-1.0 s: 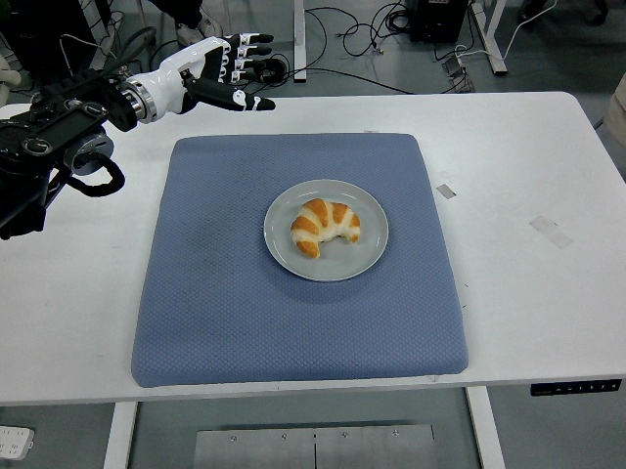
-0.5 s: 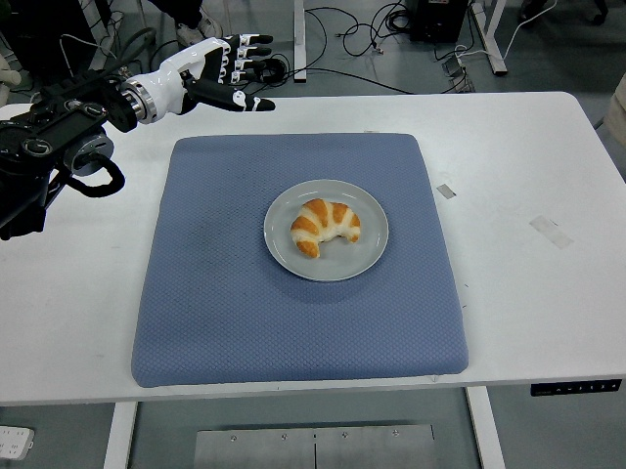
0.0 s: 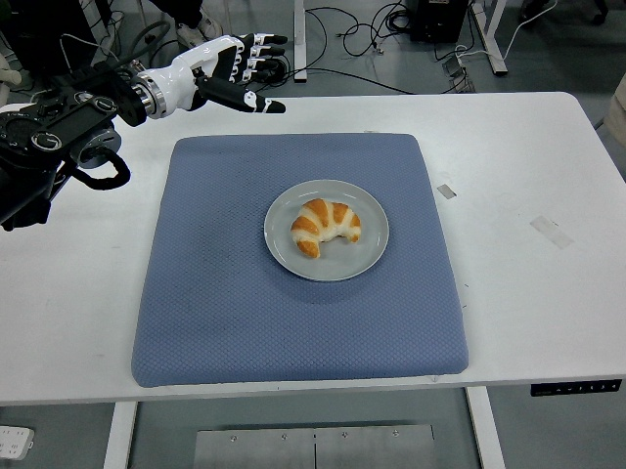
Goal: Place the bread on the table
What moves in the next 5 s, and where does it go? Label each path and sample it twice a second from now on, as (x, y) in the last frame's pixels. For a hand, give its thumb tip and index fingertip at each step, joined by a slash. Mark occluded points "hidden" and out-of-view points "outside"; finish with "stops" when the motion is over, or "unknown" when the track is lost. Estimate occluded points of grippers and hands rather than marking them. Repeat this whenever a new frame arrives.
black and white robot hand: (286, 108)/(288, 39) (306, 119)/(318, 46) (320, 144)/(346, 70) (333, 171)/(372, 99) (331, 194)/(377, 126) (324, 219)/(372, 156) (310, 242)/(357, 184) (306, 241)/(346, 187) (312, 244)/(349, 194) (319, 247)/(355, 199) (321, 246)/(351, 211)

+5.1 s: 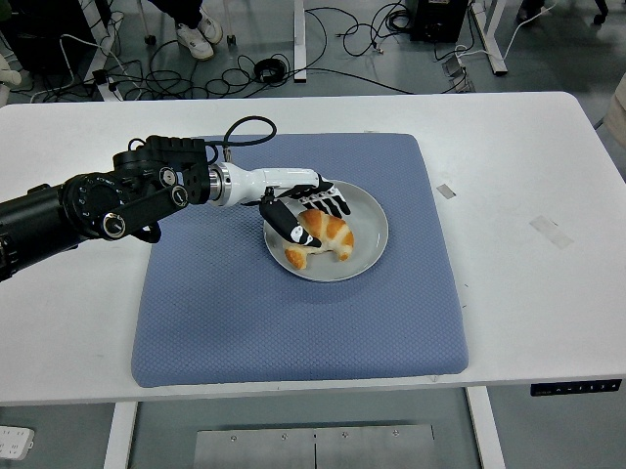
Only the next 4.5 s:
croissant bread: (318, 236) (310, 240) (303, 225) (273, 195) (229, 178) (208, 190) (206, 202) stops
black and white robot hand: (321, 245)/(350, 214) (322, 239)/(341, 223) (315, 223)/(331, 209) (285, 190)/(300, 175) (239, 171)/(253, 155) (218, 182)/(231, 164) (215, 196)/(231, 171) (213, 194)/(229, 155) (206, 151)/(214, 89) (190, 88)/(182, 19)

